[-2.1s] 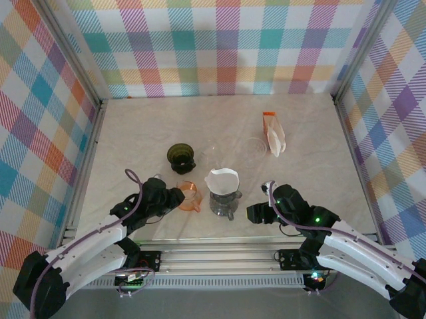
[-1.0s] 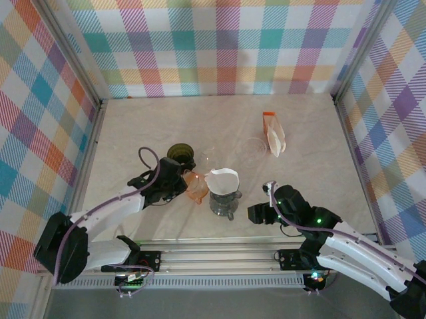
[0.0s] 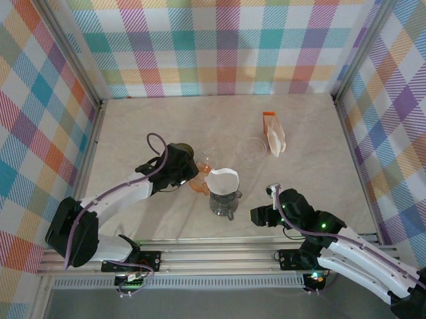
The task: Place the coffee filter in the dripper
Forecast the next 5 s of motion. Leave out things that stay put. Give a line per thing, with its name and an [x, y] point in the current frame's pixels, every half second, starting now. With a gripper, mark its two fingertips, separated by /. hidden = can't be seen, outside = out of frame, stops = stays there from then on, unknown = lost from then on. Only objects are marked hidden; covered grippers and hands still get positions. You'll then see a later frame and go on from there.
gray carafe with lined dripper: [223, 193] [223, 193] [222, 193] [214, 196] [197, 198] [178, 201] [174, 201] [174, 201] [174, 200] [170, 195] [163, 186]
robot's left gripper: [188, 174]/[194, 170] [173, 177]/[182, 170] [161, 188]/[170, 182] [156, 186]/[165, 180] [150, 186]/[159, 180] [142, 185]/[152, 180] [139, 181]/[152, 174] [136, 184]/[151, 177] [135, 185]/[150, 177] [135, 184]/[149, 177] [131, 185]/[146, 178]
robot's right gripper: [251, 212]/[263, 208] [252, 198]/[262, 198] [242, 195]/[249, 197] [229, 202]/[236, 202] [215, 204]/[222, 204] [195, 205]/[202, 205] [197, 209]/[208, 209] [187, 237]/[196, 228] [182, 228]/[189, 221] [179, 221]/[185, 216] [172, 208]/[178, 203]

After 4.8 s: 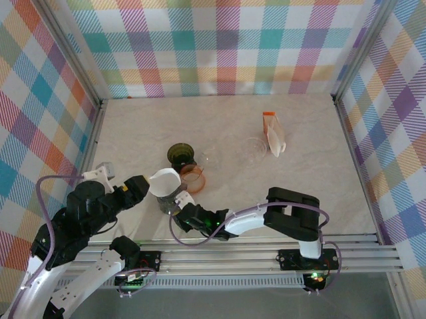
gray carafe with lined dripper: [167, 191] [156, 178] [150, 169] stops
clear glass carafe: [210, 156] [210, 156] [210, 156] [210, 156] [210, 156] [210, 156] [210, 156] [213, 159] [222, 184] [225, 200] [224, 200]
robot's left gripper: [132, 185]/[147, 178] [130, 186]/[145, 179] [129, 186]/[144, 179] [130, 188]/[146, 180] [131, 191]/[151, 181] [132, 192]/[153, 182] [134, 192]/[154, 181] [134, 191]/[154, 181] [137, 191]/[157, 181] stops
robot's right gripper: [176, 213]/[182, 208] [168, 197]/[174, 194] [164, 188]/[171, 184] [164, 203]/[175, 196] [186, 200]/[199, 194] [220, 167]/[233, 166] [209, 164]/[220, 160] [220, 167]/[222, 166] [229, 198]/[231, 197] [230, 213]/[233, 212] [225, 214]/[236, 208]

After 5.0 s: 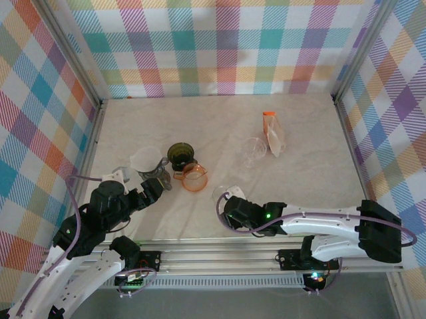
clear dripper: [252, 151] [252, 151] [252, 151] [252, 151] [251, 150] [247, 153] [232, 175] [228, 185] [225, 187] stops
robot's left gripper: [140, 193]/[160, 182] [141, 192]/[161, 182] [142, 193]/[162, 182] [143, 191]/[163, 181] [144, 191]/[164, 181] [146, 191]/[165, 181] [149, 189]/[168, 180] stops
robot's right gripper: [225, 214]/[236, 208] [256, 165]/[270, 164] [253, 158]/[266, 159] [255, 152]/[265, 154] [257, 153]/[258, 153] [261, 147]/[262, 147] [242, 173]/[242, 173] [236, 184]/[237, 184] [236, 183]/[236, 183] [233, 184]/[235, 184] [232, 179]/[247, 177]

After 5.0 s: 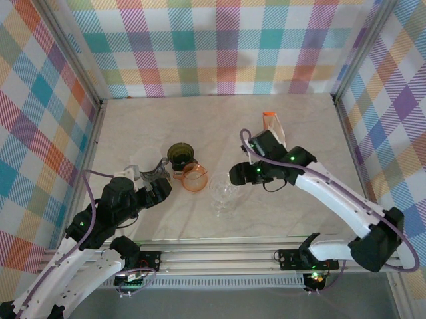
white paper coffee filter: hidden hidden [274, 141] [274, 141] [274, 141] [273, 142] [260, 152] [247, 162] [235, 173] [232, 184] [227, 183]
robot's left gripper: [149, 192]/[168, 183] [165, 186]/[180, 182] [174, 192]/[191, 190] [174, 192]/[193, 190] [174, 191]/[193, 190] [174, 191]/[193, 190] [173, 191]/[192, 189] [170, 187]/[189, 185] [166, 187]/[185, 185] [166, 187]/[187, 186] [186, 183]/[206, 183]
robot's right gripper: [233, 178]/[248, 176] [251, 161]/[267, 160] [271, 141]/[277, 141] [275, 142]/[281, 142] [275, 141]/[280, 141] [278, 140]/[278, 140] [283, 129]/[283, 129] [269, 142]/[270, 142] [245, 172]/[245, 172] [239, 181]/[240, 181] [238, 181]/[239, 181]

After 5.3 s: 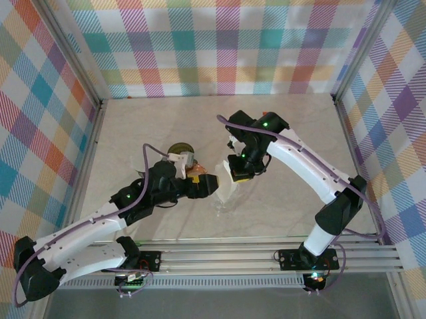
robot's left gripper: [200, 179]/[218, 179] [207, 177]/[218, 177] [206, 177]/[218, 177] [196, 176]/[208, 175] [199, 178]/[211, 177] [201, 181]/[212, 180] stops
robot's right gripper: [237, 180]/[237, 180] [235, 179]/[237, 179] [232, 176]/[244, 174] [228, 174]/[237, 171] [230, 174]/[231, 173] [231, 176]/[232, 175] [226, 180]/[239, 172] [224, 184]/[237, 178] [225, 191]/[238, 185] stops

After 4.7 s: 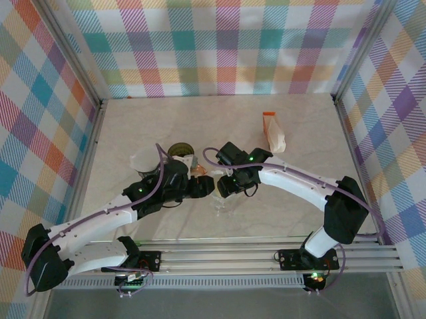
robot's right gripper: [224, 191]/[237, 185] [224, 191]/[237, 186] [223, 189]/[237, 184] [228, 181]/[243, 176] [235, 181]/[250, 176] [223, 182]/[237, 176] [221, 188]/[235, 182] [221, 190]/[235, 184] [223, 189]/[236, 182] [231, 182]/[246, 176] [230, 181]/[245, 175]

